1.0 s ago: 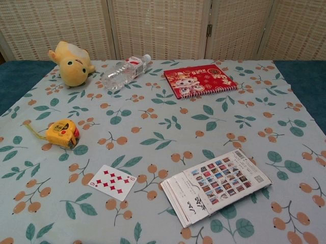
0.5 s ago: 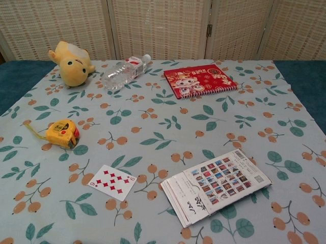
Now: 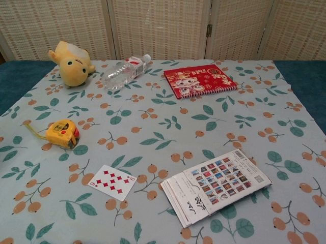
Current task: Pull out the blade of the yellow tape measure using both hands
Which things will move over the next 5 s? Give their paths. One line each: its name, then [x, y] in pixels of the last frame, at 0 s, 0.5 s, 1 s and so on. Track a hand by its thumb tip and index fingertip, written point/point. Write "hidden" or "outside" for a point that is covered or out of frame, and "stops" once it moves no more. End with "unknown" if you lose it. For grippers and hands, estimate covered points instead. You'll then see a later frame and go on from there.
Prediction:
yellow tape measure: [62, 134] [62, 134] [62, 134] [63, 133] [69, 128] [84, 107] [113, 75] [140, 73] [152, 71] [155, 69] [153, 71]
left robot hand: outside [29, 137]/[55, 97] [45, 143]/[67, 113] [56, 143]/[74, 120] [63, 138]/[79, 116] [80, 117]/[91, 93] [109, 86]/[116, 60] [136, 83]/[140, 58] [150, 80]/[151, 56] stops
right robot hand: outside outside outside outside outside outside [279, 57]/[264, 3] [207, 65]/[197, 15] [173, 76]/[166, 25] [164, 73]/[161, 22] [163, 71]/[161, 20]

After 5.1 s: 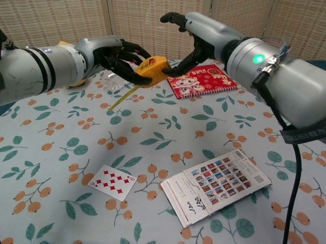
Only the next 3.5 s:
yellow tape measure: [153, 72] [150, 74] [149, 72] [147, 72] [146, 75] [144, 77] [116, 93] [98, 100]
left robot hand: [151, 81]/[152, 58] [147, 83]/[148, 61] [146, 81]/[147, 58] [145, 82]/[145, 58] [144, 86]/[144, 61] [142, 88]/[142, 64] [114, 103]/[116, 80] [95, 110]/[98, 87]
right robot hand: [162, 71]/[161, 20] [167, 66]/[168, 18] [172, 65]/[170, 33] [166, 62]/[161, 48] [165, 59]/[161, 49] [169, 54]/[167, 50] [212, 23]/[210, 18] outside

